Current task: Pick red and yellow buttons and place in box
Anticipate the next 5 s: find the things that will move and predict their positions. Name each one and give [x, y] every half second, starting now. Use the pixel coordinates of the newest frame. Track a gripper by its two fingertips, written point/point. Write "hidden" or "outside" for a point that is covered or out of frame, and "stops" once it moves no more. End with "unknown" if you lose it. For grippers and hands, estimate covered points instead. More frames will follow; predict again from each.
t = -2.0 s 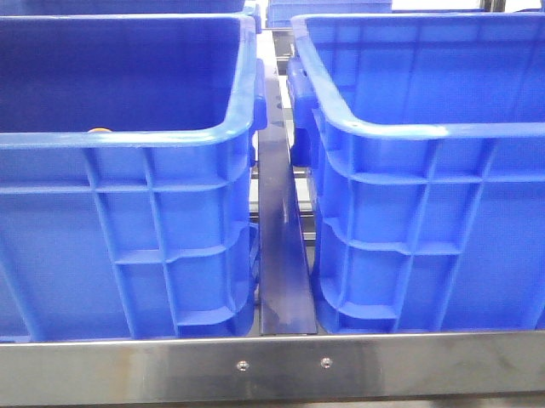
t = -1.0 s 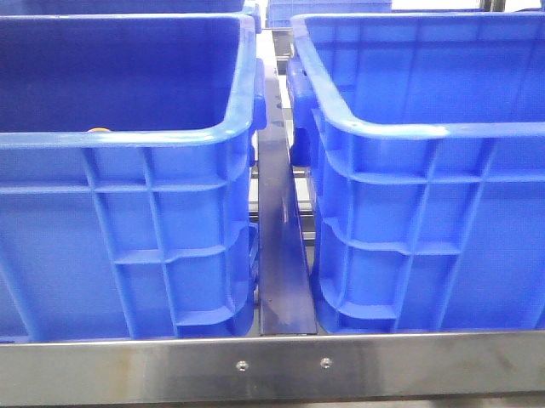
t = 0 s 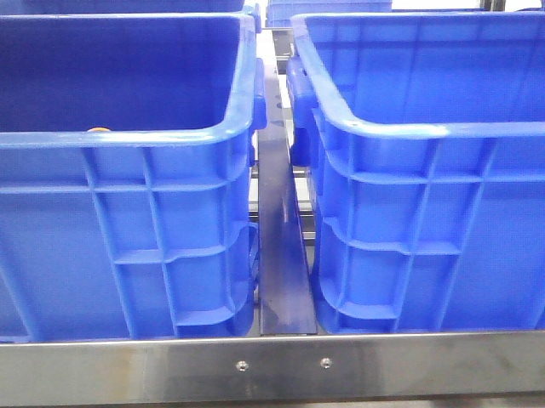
red push button: hidden hidden hidden hidden [10, 105] [64, 39] [202, 12] [216, 14] [230, 16] [241, 17] [241, 17]
left gripper: outside [0, 126]/[9, 114] [0, 170]/[41, 161] [0, 168]/[22, 163] [0, 126]/[19, 122] [52, 45]/[83, 48] [201, 2]/[233, 11] [217, 3]/[249, 13] [233, 4]/[265, 15] [245, 5]/[278, 17] [245, 5]/[278, 17]

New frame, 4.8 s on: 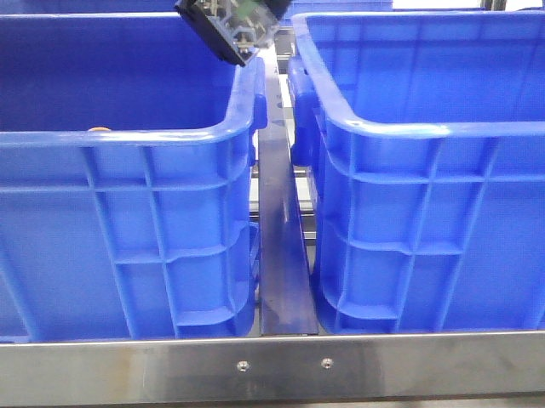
red push button: [241, 17] [241, 17] [241, 17] [260, 13] [279, 8] [327, 3] [432, 17] [456, 78] [451, 103] [443, 116] [437, 127]
right gripper: outside outside outside outside outside outside outside [450, 65]/[482, 68] [441, 77]/[478, 81] [430, 92]/[473, 97] [422, 93]/[471, 99]

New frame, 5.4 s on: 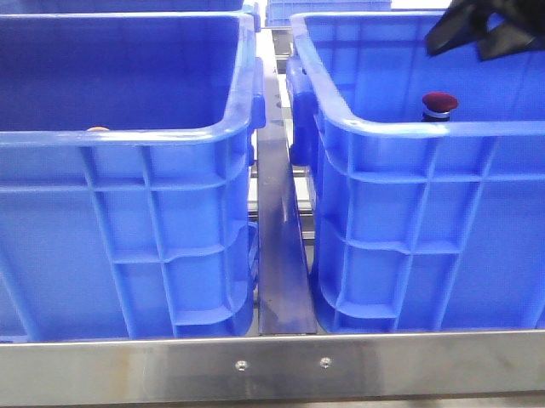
yellow push button: [97, 153] [97, 153] [97, 153] [97, 153] [97, 153] [97, 153] [101, 152] [109, 147] [161, 82] [213, 16] [263, 2]
left gripper: outside outside outside outside [38, 70]/[118, 44] [50, 149]/[125, 132] [68, 170]/[125, 159] [83, 167]/[114, 159] outside outside outside

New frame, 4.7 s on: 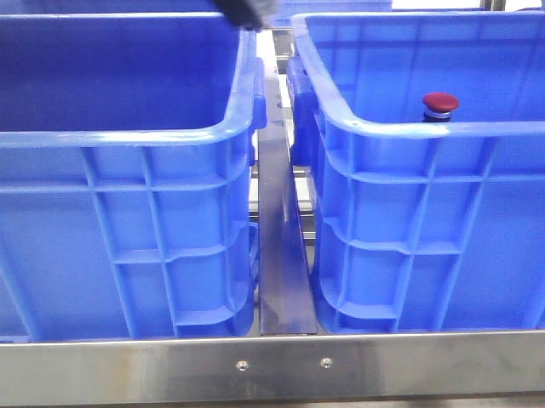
yellow push button: [247, 2] [274, 2] [286, 4] [286, 5] [286, 5] [289, 5] [294, 5] [430, 9] [519, 57] [530, 102] [521, 120]
right gripper: outside outside outside outside outside outside outside outside [532, 44]/[543, 49] [515, 71]/[542, 74] [500, 98]/[538, 99]

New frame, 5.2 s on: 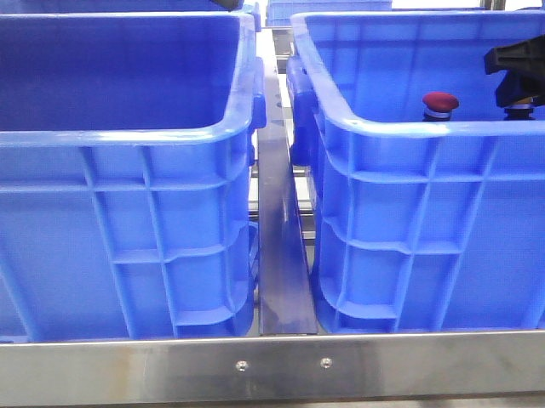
left gripper: [232, 10]/[318, 0] [232, 10]/[318, 0] [216, 10]/[298, 0] [94, 25]/[124, 15] outside outside outside outside outside outside outside
right gripper: [498, 104]/[536, 105] [496, 106]/[541, 106] [516, 75]/[543, 76] outside outside outside outside outside outside outside outside

